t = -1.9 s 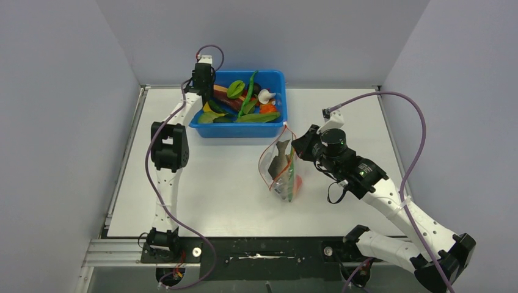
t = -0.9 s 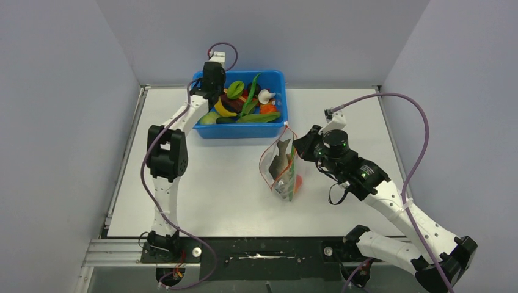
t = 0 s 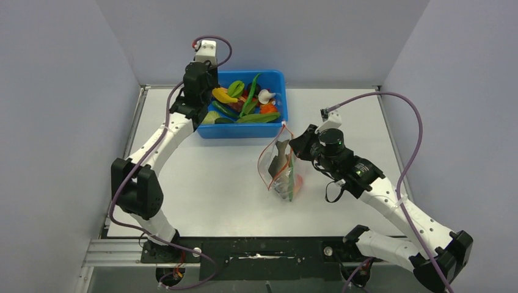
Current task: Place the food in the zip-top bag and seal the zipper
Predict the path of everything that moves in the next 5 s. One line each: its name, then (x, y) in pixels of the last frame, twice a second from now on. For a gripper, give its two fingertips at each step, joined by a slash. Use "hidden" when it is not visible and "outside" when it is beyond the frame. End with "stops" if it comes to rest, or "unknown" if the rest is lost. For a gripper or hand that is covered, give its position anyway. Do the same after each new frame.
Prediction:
yellow toy banana: (224, 96) (226, 96) (242, 121) (259, 148) (268, 159) (273, 165) (277, 171) (277, 168) (280, 165) stops
grey toy fish: (279, 163) (278, 163) (277, 164) (275, 164) (270, 164) (282, 166) (288, 167) (288, 167) (290, 164) stops
pink toy peach: (295, 182) (295, 181) (295, 181) (293, 180) (287, 173) (300, 166) (302, 167) (303, 168) stops
robot's left gripper: (209, 67)/(212, 68) (213, 75)/(215, 75) (230, 101)/(231, 102) (254, 127)/(255, 129) (263, 136)/(264, 137) (270, 143)/(271, 144) (276, 148)/(277, 149) (273, 147)/(279, 152) (261, 137)/(271, 143) (263, 149)/(273, 155) (273, 149)/(273, 149)
robot's right gripper: (292, 142)/(292, 142) (288, 143)/(288, 143) (287, 143)/(287, 143) (282, 142)/(282, 142) (282, 141)/(282, 141) (281, 141)/(281, 141) (280, 145)/(280, 145) (282, 144)/(282, 144) (291, 142)/(291, 142) (293, 141)/(293, 141) (296, 142)/(296, 142)

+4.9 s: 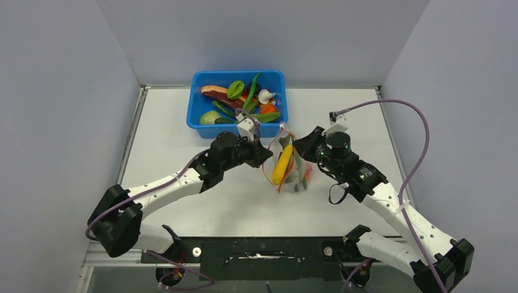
pink toy peach: (305, 172) (292, 171) (295, 173) (295, 173) (295, 173) (295, 173) (301, 173) stops
robot's left gripper: (272, 152)/(272, 152) (272, 142)/(272, 142) (252, 133)/(266, 138) (221, 110)/(238, 113) (212, 99)/(224, 98) (205, 97)/(215, 90) (205, 97)/(211, 88) (211, 96)/(216, 87) (213, 100)/(217, 91) (215, 100)/(219, 91) (218, 95)/(219, 93)
robot's right gripper: (295, 142)/(295, 142) (299, 141)/(299, 141) (300, 146)/(300, 146) (299, 144)/(299, 144) (299, 144)/(299, 144) (299, 143)/(299, 143) (302, 143)/(302, 143) (303, 142)/(303, 142) stops

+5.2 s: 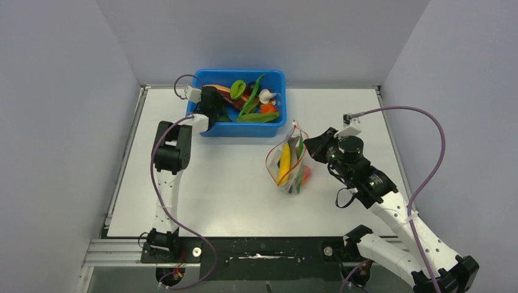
red and orange toy meat slab: (224, 96) (223, 91) (222, 83) (220, 74) (216, 71) (218, 90) (225, 113) (240, 129) (262, 139) (273, 141) (273, 147)
robot's left gripper: (219, 95)/(219, 95) (216, 88)/(216, 88) (212, 78)/(213, 77) (213, 69)/(213, 69) (209, 65)/(210, 65) (206, 81)/(207, 81) (216, 109)/(216, 109) (232, 120)/(232, 120) (256, 130)/(256, 130) (266, 131)/(266, 132) (267, 139)/(267, 140)
robot's right gripper: (307, 141)/(307, 141) (307, 141)/(307, 141) (305, 142)/(305, 142) (302, 143)/(302, 143) (301, 141)/(301, 141) (297, 142)/(297, 142) (293, 144)/(293, 144) (292, 144)/(292, 144) (295, 138)/(295, 138) stops

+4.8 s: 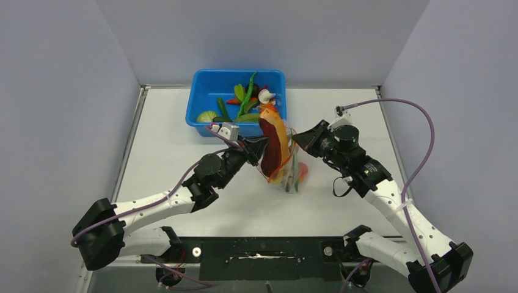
clear zip-top bag with orange zipper: (284, 162) (284, 163) (286, 163) (289, 161) (291, 159) (289, 161) (286, 163) (283, 162) (278, 162) (274, 162) (271, 163)
yellow toy banana: (280, 165) (282, 168) (284, 167) (286, 165) (288, 164) (286, 166) (284, 168) (280, 168) (275, 168) (272, 168) (269, 169)
red and orange toy meat slab: (274, 144) (273, 153) (276, 154) (280, 154) (278, 153) (276, 155) (274, 156) (268, 152) (261, 148) (265, 155) (270, 162)
pink toy peach: (301, 170) (301, 169) (302, 167) (304, 163) (309, 161) (307, 162) (305, 163) (304, 164) (300, 165) (293, 165) (287, 165)
robot's left gripper: (267, 137)/(267, 137) (265, 146)/(266, 146) (268, 147)/(269, 147) (276, 148)/(277, 149) (262, 140)/(274, 146) (254, 139)/(265, 148) (267, 136)/(272, 141) (260, 130)/(261, 130) (249, 130)/(250, 130) (251, 141)/(252, 141) (261, 149)/(262, 150)
robot's right gripper: (295, 137)/(295, 137) (294, 137)/(294, 137) (292, 136)/(292, 136) (293, 134)/(293, 134) (292, 135)/(292, 135) (290, 136)/(290, 136) (288, 138)/(288, 138) (282, 136)/(282, 136) (277, 136)/(277, 136) (273, 133)/(273, 133) (271, 135)/(271, 135)

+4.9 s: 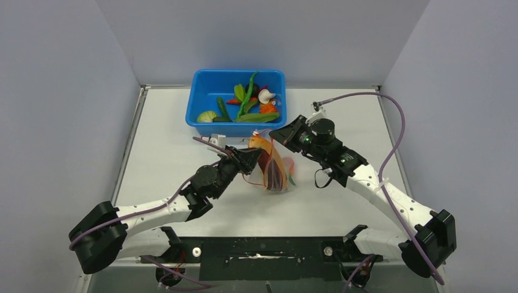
yellow toy banana: (270, 168) (267, 171) (265, 174) (262, 171) (259, 169) (262, 170) (266, 172) (267, 171) (266, 169) (260, 171) (257, 173)
robot's left gripper: (259, 148)/(261, 149) (268, 151)/(270, 152) (271, 150)/(272, 150) (269, 148)/(272, 149) (253, 144)/(265, 146) (241, 141)/(256, 146) (250, 151)/(262, 155) (258, 149)/(269, 154) (258, 155)/(260, 156) (262, 148)/(262, 148) (262, 145)/(262, 145)
robot's right gripper: (271, 134)/(271, 134) (268, 138)/(268, 138) (263, 143)/(263, 143) (267, 141)/(267, 141) (275, 138)/(275, 138) (276, 137)/(276, 137) (277, 138)/(277, 138) (280, 136)/(280, 136) (281, 137)/(281, 137) (285, 132)/(285, 132) (271, 139)/(273, 139)

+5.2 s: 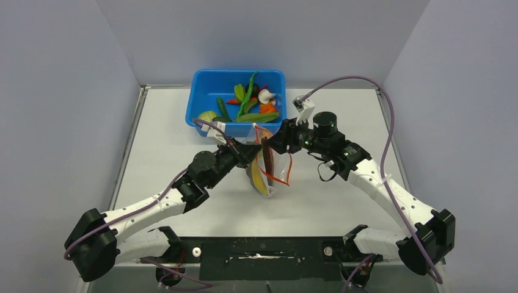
clear zip-top bag with orange zipper: (268, 161) (267, 161) (265, 161) (263, 162) (263, 162) (264, 163) (271, 168) (279, 177) (278, 183) (276, 191) (276, 193)
yellow toy banana: (257, 173) (257, 174) (256, 173) (255, 173) (255, 172) (258, 173) (266, 177) (277, 186) (282, 194) (280, 201) (280, 203)
red and orange toy meat slab: (266, 159) (266, 159) (265, 159) (265, 160) (265, 160) (266, 161) (272, 168) (277, 179) (275, 188) (273, 195) (273, 197)
grey toy fish: (253, 172) (253, 172) (253, 172) (253, 172) (253, 172) (254, 173) (261, 179) (271, 188) (274, 197) (272, 204) (273, 206)
robot's left gripper: (261, 145)/(261, 145) (260, 143)/(260, 143) (260, 143)/(260, 143) (259, 142)/(259, 142) (259, 142)/(259, 142) (259, 141)/(259, 141) (256, 144)/(262, 145) (245, 150)/(253, 159) (243, 154)/(249, 165) (253, 160)/(255, 171) (259, 158)/(259, 164)
robot's right gripper: (267, 142)/(275, 139) (256, 157)/(270, 147) (255, 164)/(271, 153) (251, 166)/(269, 155) (253, 163)/(272, 153) (255, 165)/(274, 155) (269, 158)/(269, 158) (280, 170)/(280, 170) (284, 176)/(284, 176) (282, 185)/(282, 185) (280, 187)/(280, 186)

